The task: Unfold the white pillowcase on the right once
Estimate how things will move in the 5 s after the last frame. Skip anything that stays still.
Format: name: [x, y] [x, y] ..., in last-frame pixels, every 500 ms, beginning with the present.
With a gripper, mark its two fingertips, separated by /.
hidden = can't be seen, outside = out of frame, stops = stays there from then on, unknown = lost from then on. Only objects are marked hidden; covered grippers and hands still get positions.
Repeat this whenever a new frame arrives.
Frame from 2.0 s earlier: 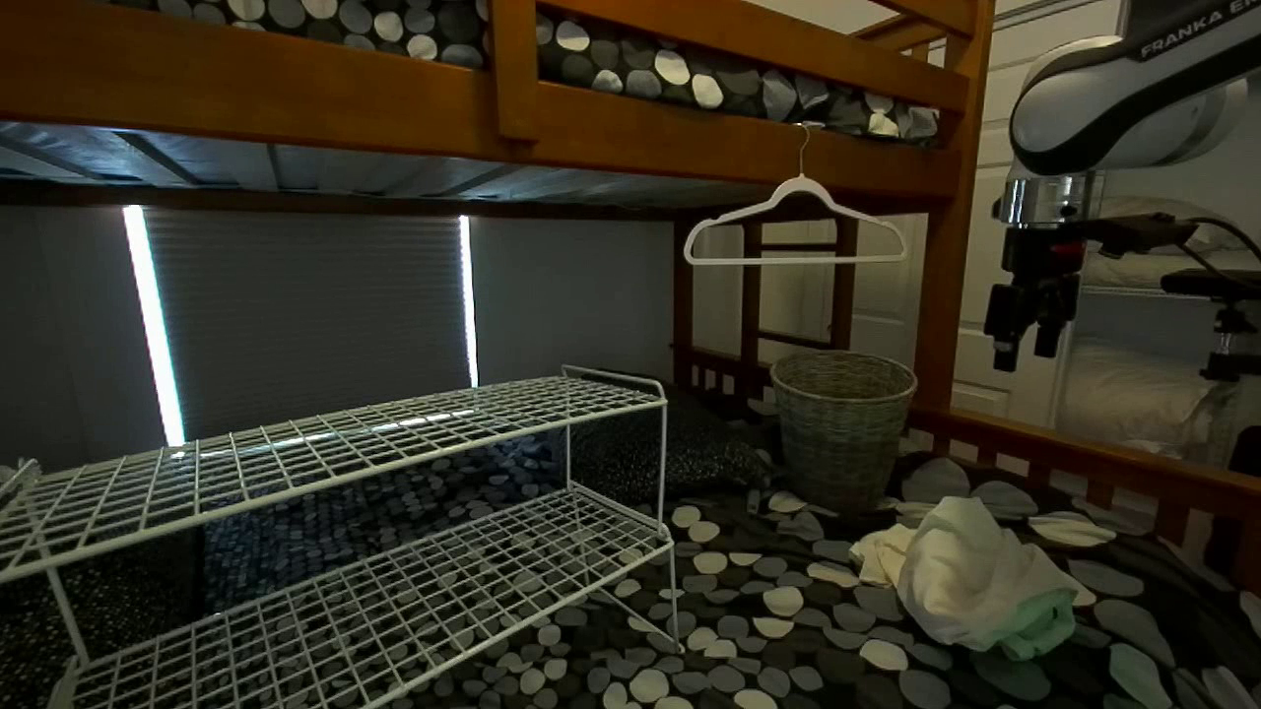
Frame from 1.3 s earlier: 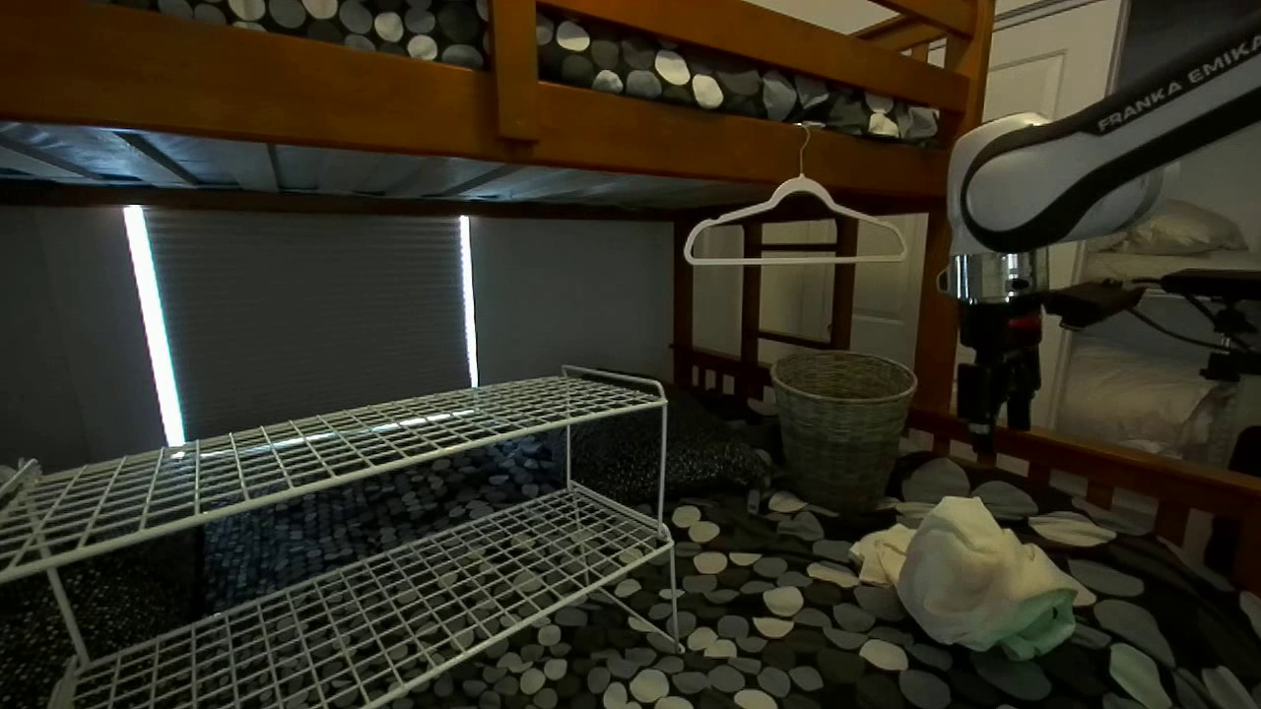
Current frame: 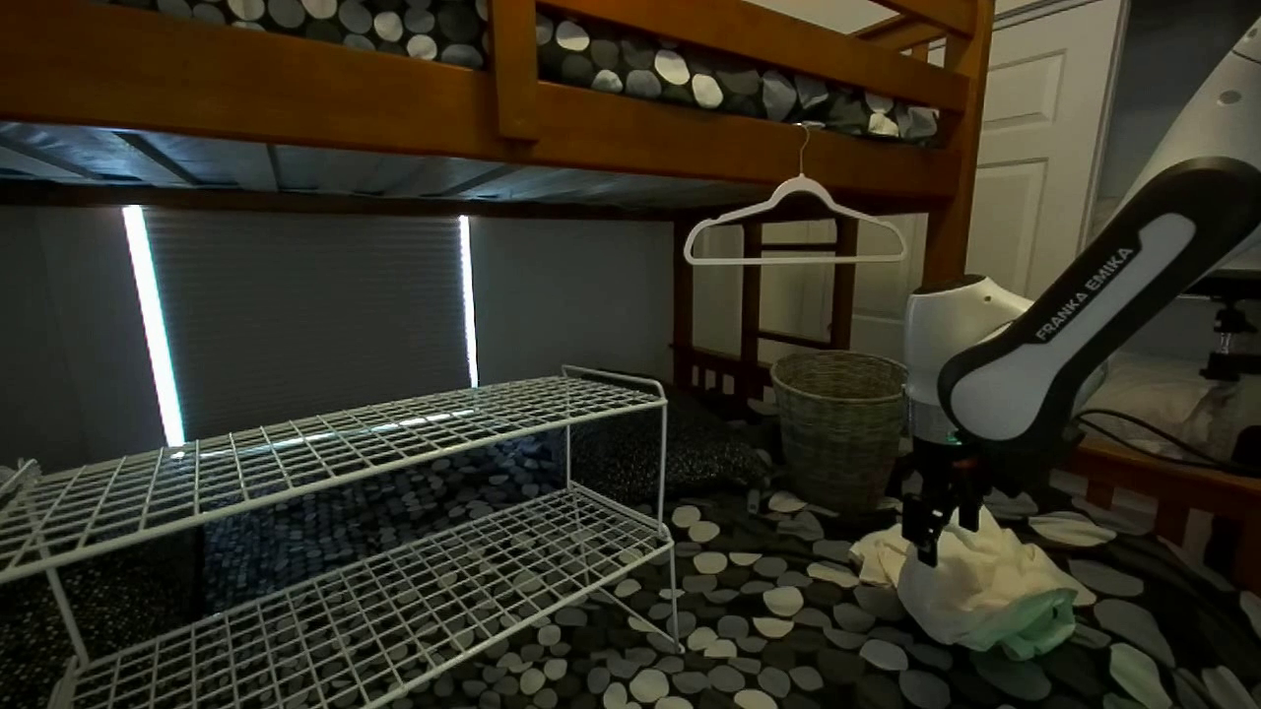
white pillowcase: [973, 577] [973, 577] [973, 577] [973, 580] [974, 582] [974, 581] [969, 568] [965, 557] [956, 546] [929, 534] [890, 524]
cream teddy bear: hidden hidden hidden hidden hidden hidden hidden [978, 585] [964, 589] [929, 594] [904, 604]
gripper: [965, 529]/[929, 562] [966, 541]/[929, 576] [974, 563]/[935, 602] [959, 576]/[919, 611] [943, 600]/[928, 615] [943, 599]/[942, 600] [934, 513]/[933, 514] [927, 451]/[925, 452] [915, 435]/[914, 436] [870, 415]/[869, 416] [832, 404]/[830, 405]

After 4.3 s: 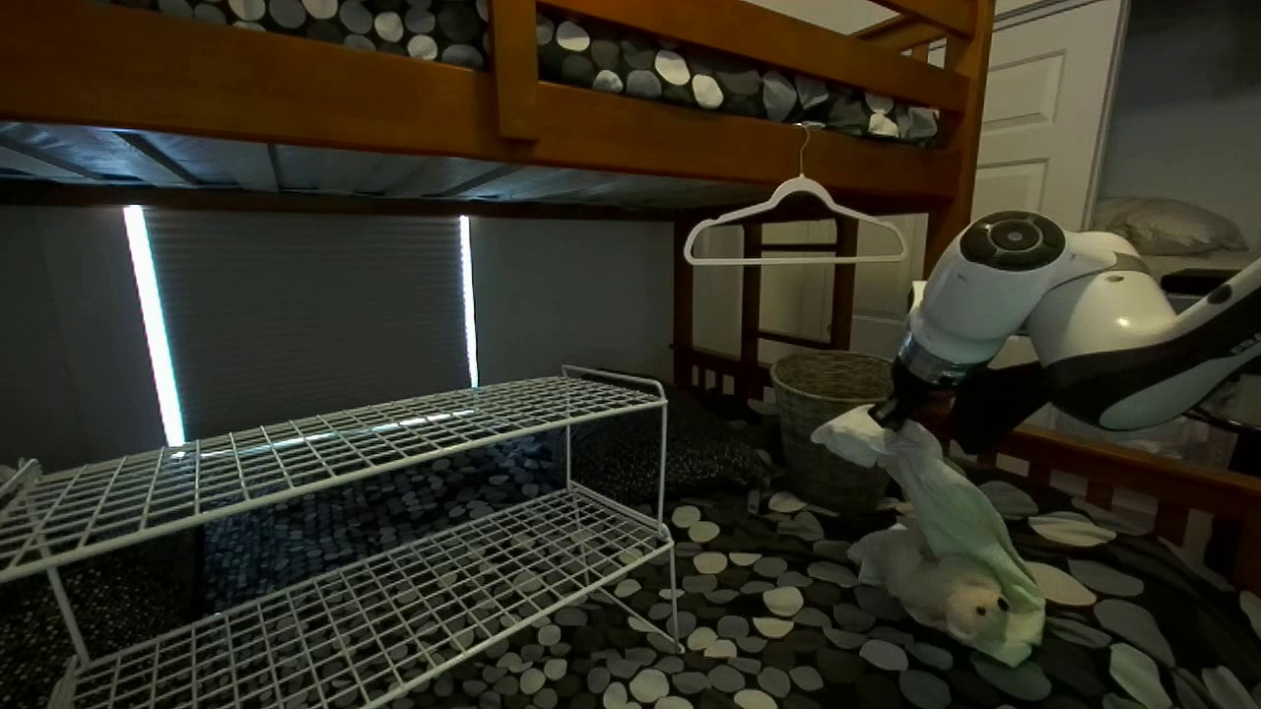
white pillowcase: [946, 538] [909, 530] [868, 516] [829, 503] [794, 487] [798, 496] [829, 525] [862, 552] [895, 580] [910, 586] [920, 578]
cream teddy bear: [944, 589] [912, 600] [895, 609] [880, 615] [865, 623] hidden hidden hidden hidden hidden hidden
gripper: [893, 424]/[892, 425] [848, 409]/[847, 410] [814, 393]/[812, 394] [776, 377]/[776, 378] [768, 356]/[767, 358] [801, 316]/[800, 317] [884, 351]/[883, 352] [932, 443]/[931, 444] [965, 484]/[964, 485] [974, 476]/[973, 477] [984, 456]/[982, 457]

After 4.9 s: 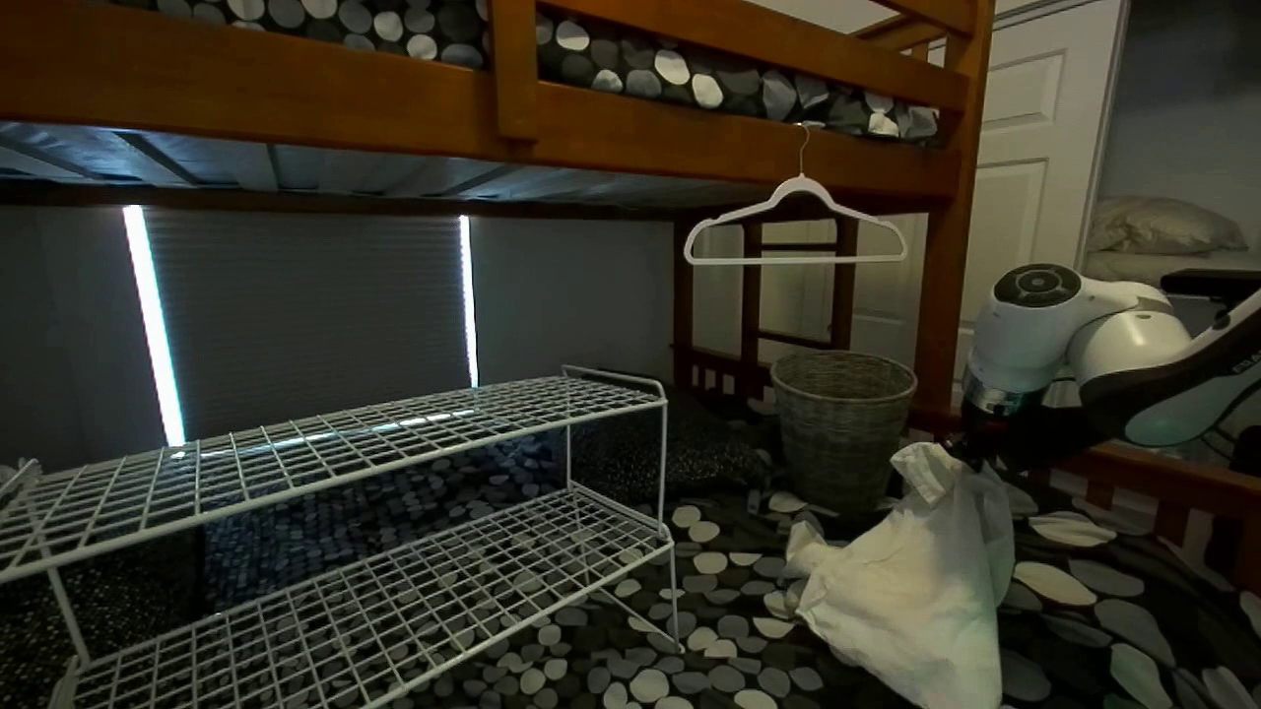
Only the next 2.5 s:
white pillowcase: [912, 581] [942, 572] [971, 563] [976, 571] [977, 582] [977, 587]
gripper: [973, 466]/[972, 466] [1022, 438]/[1021, 439] [1053, 419]/[1051, 419] [1036, 450]/[1013, 454] [1004, 500]/[954, 515] [1007, 533]/[957, 556]

